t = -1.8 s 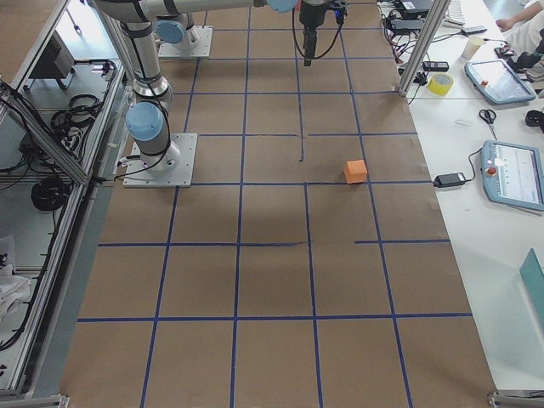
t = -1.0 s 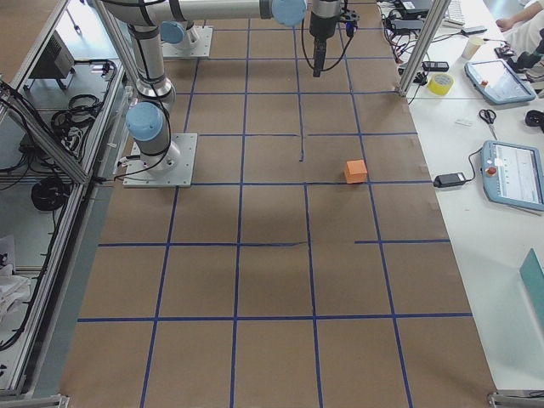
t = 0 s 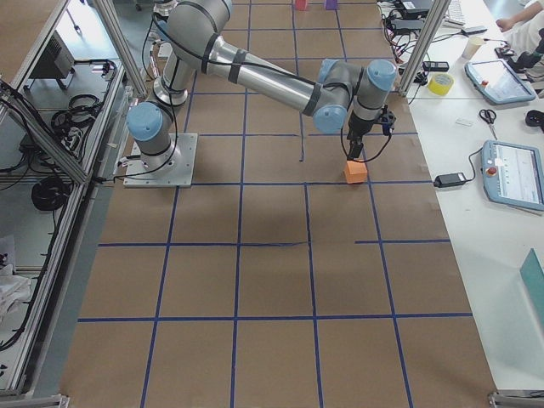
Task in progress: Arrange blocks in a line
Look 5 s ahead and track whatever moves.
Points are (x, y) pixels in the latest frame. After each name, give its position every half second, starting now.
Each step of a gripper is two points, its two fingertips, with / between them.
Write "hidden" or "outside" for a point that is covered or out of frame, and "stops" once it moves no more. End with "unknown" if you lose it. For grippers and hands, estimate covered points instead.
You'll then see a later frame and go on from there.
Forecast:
orange block: (355, 172) (355, 172) (356, 170) (357, 166) (355, 149) (351, 114) (342, 90) (328, 78) (321, 73) stops
robot's right gripper: (349, 140)/(349, 160) (351, 155)/(352, 174) (351, 162)/(352, 179) (351, 167)/(353, 179) (354, 145)/(357, 156) (350, 109)/(352, 119) (337, 82)/(337, 91) (322, 71)/(322, 79) (317, 70)/(316, 77) (316, 73)/(316, 81) (323, 63)/(323, 77)

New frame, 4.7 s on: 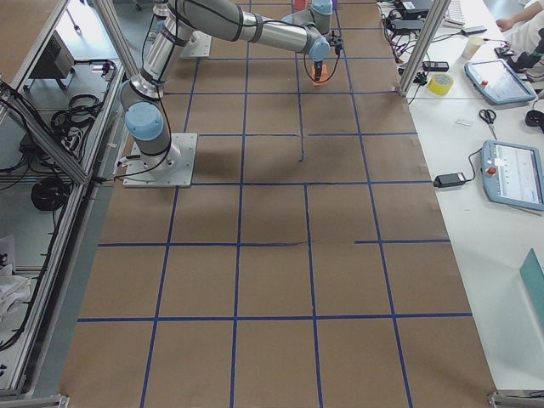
orange block: (320, 75) (320, 76) (320, 78) (320, 78) (320, 78) (320, 78) (320, 78) (320, 77) (321, 76) (328, 56) (333, 43)
robot's left gripper: outside outside outside (316, 14)/(318, 25) (331, 38)/(332, 50) (328, 56)/(332, 68) (324, 67)/(327, 79) (321, 72)/(324, 83) (322, 73)/(324, 80) (330, 56)/(333, 62) (336, 36)/(339, 42)
robot's right gripper: (317, 72)/(317, 80) (328, 62)/(328, 77) (340, 73)/(339, 90) (330, 67)/(329, 87) (319, 59)/(320, 78) (310, 58)/(312, 74) (308, 59)/(310, 75) (311, 56)/(311, 72) stops

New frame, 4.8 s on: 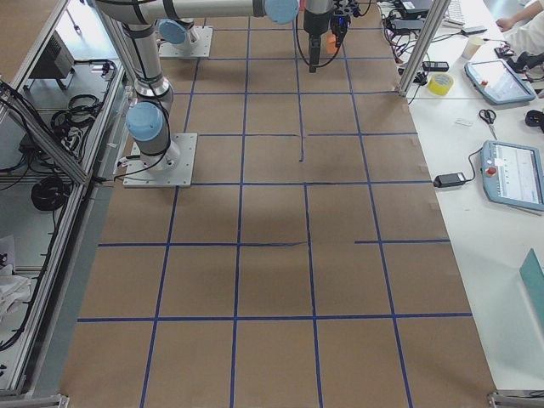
robot's left gripper: (335, 41)/(338, 47) (334, 24)/(336, 30) (322, 2)/(323, 7) outside outside outside/(321, 1) outside/(319, 1) outside/(317, 4) (316, 1)/(317, 6) outside/(316, 6) outside

